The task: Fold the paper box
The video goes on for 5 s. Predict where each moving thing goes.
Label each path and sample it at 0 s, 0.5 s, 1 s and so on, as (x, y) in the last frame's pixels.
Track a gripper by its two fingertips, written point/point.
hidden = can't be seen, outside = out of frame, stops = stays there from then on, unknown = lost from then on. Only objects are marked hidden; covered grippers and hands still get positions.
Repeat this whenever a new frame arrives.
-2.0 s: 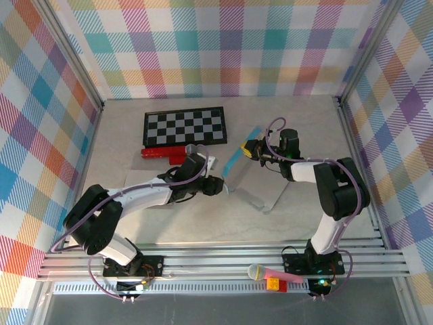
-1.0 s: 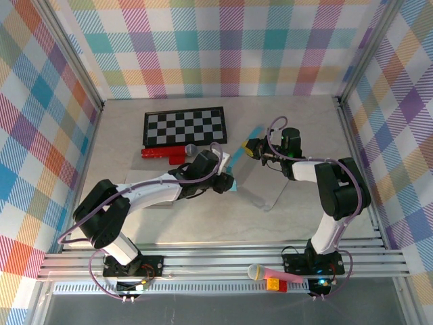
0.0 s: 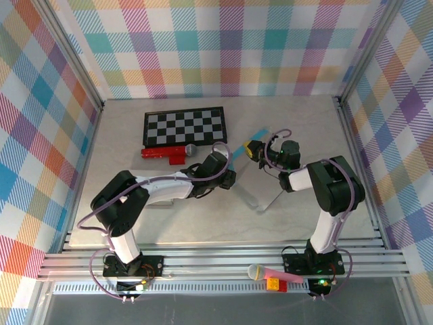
blue and white paper box: (261, 169) (262, 169) (262, 170) (262, 171) (262, 172) (262, 172) (261, 174) (259, 177) (249, 163) (239, 161) (227, 141)
robot's left gripper: (226, 174)/(233, 176) (226, 173)/(232, 174) (228, 171)/(232, 171) (228, 170)/(231, 170) (228, 171)/(232, 170) (228, 172)/(233, 172) (229, 171)/(230, 171) (228, 170)/(228, 170) (211, 152)/(212, 152) (207, 156)/(208, 156) (199, 144)/(199, 144)
robot's right gripper: (243, 145)/(243, 145) (245, 144)/(244, 144) (247, 143)/(247, 143) (248, 143)/(248, 144) (249, 145)/(249, 145) (250, 147)/(250, 148) (251, 147)/(251, 148) (255, 135)/(256, 151) (277, 116)/(286, 129) (273, 120)/(280, 127) (263, 112)/(267, 118)

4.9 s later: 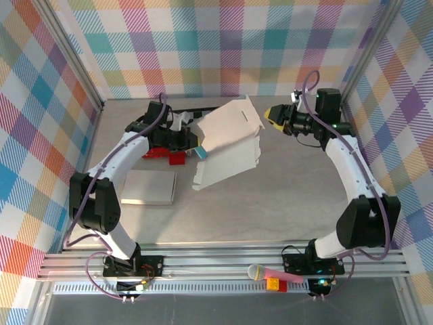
blue and white paper box: (227, 142) (225, 138) (222, 138) (221, 141) (222, 141) (222, 143) (224, 142) (227, 145) (231, 146) (235, 146) (238, 145)
robot's left gripper: (198, 145)/(199, 145) (202, 145)/(202, 145) (201, 144)/(202, 144) (200, 145)/(200, 145) (198, 144)/(199, 144) (198, 146)/(198, 146) (199, 147)/(200, 147) (200, 151)/(200, 150) (203, 151)/(203, 151) stops
robot's right gripper: (266, 115)/(270, 121) (257, 105)/(258, 109) (246, 106)/(247, 110) (243, 117)/(246, 119) (240, 118)/(245, 119) (238, 124)/(245, 123) (242, 123)/(247, 122) (242, 125)/(249, 123) (252, 124)/(253, 124) (250, 124)/(254, 122) (258, 123)/(258, 123)

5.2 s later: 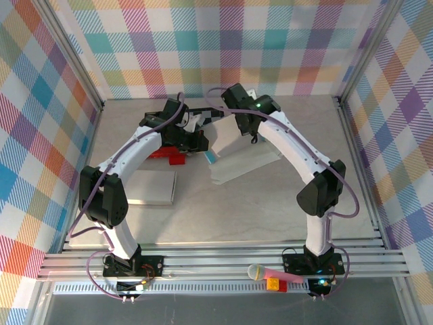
blue and white paper box: (240, 144) (241, 142) (242, 143) (242, 143) (242, 143) (242, 143) (244, 143) (244, 155) (241, 174) (239, 178) (238, 179)
robot's left gripper: (208, 149)/(208, 149) (208, 150)/(209, 150) (208, 150)/(209, 150) (209, 149)/(210, 149) (210, 149)/(211, 149) (210, 149)/(211, 149) (212, 150)/(212, 150) (211, 152)/(212, 152) (212, 174)/(216, 173) (214, 171)/(218, 171) (215, 171)/(215, 171)
robot's right gripper: (259, 120)/(259, 120) (255, 120)/(256, 120) (254, 126)/(259, 125) (259, 122)/(260, 122) (259, 122)/(260, 121) (254, 118)/(261, 114) (260, 117)/(260, 117) (261, 126)/(262, 126) (266, 163)/(266, 163) (266, 167)/(266, 167) (263, 167)/(264, 167)

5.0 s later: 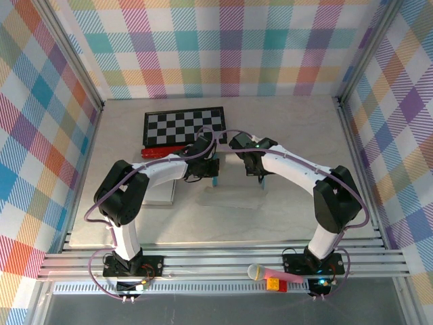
blue and white paper box: (238, 179) (236, 180) (234, 179) (231, 177) (231, 179) (230, 179) (229, 179) (232, 181) (237, 184) (263, 178) (259, 177)
robot's left gripper: (215, 171)/(215, 171) (212, 172)/(213, 172) (206, 174)/(211, 173) (207, 173)/(207, 173) (200, 172)/(208, 172) (201, 171)/(209, 171) (206, 171)/(206, 171) (201, 170)/(213, 171) (201, 163)/(214, 163) (193, 162)/(204, 159) (209, 189)/(219, 186)
robot's right gripper: (263, 167)/(264, 167) (263, 169)/(264, 169) (262, 172)/(262, 172) (259, 173)/(260, 173) (259, 174)/(259, 174) (259, 174)/(259, 174) (258, 174)/(258, 174) (259, 176)/(260, 176) (261, 178)/(262, 178) (288, 187)/(289, 187) (275, 199)/(275, 199)

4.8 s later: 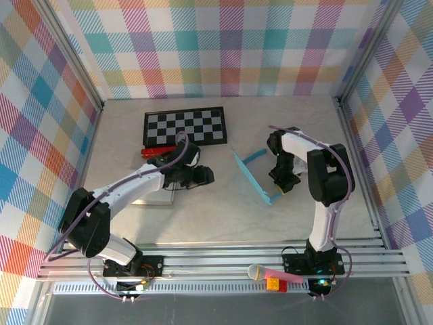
blue and white paper box: (262, 175) (254, 180) (252, 179) (253, 179) (254, 179) (253, 178) (245, 180) (241, 180) (239, 179) stops
robot's left gripper: (201, 183)/(211, 180) (212, 189)/(222, 186) (220, 178)/(229, 175) (223, 173)/(232, 170) (223, 173)/(232, 170) (212, 171)/(223, 168) (193, 178)/(205, 178) (183, 179)/(196, 180) (191, 171)/(202, 173) (198, 164)/(208, 166) (206, 160)/(210, 161)
robot's right gripper: (284, 193)/(284, 193) (263, 205)/(265, 209) (260, 178)/(269, 190) (231, 152)/(242, 157) (230, 159)/(236, 160) (240, 153)/(241, 153) (252, 150)/(252, 150) (245, 139)/(248, 147) (269, 155)/(281, 156) (265, 165)/(276, 163) (263, 160)/(270, 159)

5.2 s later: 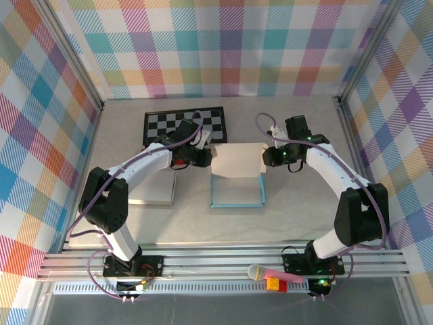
blue and white paper box: (237, 176) (239, 170) (240, 164) (236, 165) (231, 169) (228, 169) (231, 159) (233, 154) (232, 157) stops
robot's left gripper: (208, 160)/(209, 160) (209, 159)/(210, 159) (210, 157)/(210, 157) (204, 160)/(204, 160) (199, 160)/(199, 160) (199, 159)/(199, 159) (199, 151)/(199, 151) (208, 140)/(208, 140) (210, 145)/(211, 145) (211, 139)/(212, 139) (211, 149)/(212, 148)
robot's right gripper: (264, 160)/(268, 159) (263, 159)/(268, 158) (263, 155)/(273, 153) (253, 142)/(262, 140) (250, 147)/(257, 146) (252, 150)/(253, 150) (251, 141)/(252, 141) (255, 140)/(256, 140) (257, 148)/(257, 148) (257, 142)/(257, 142) (256, 153)/(257, 154)

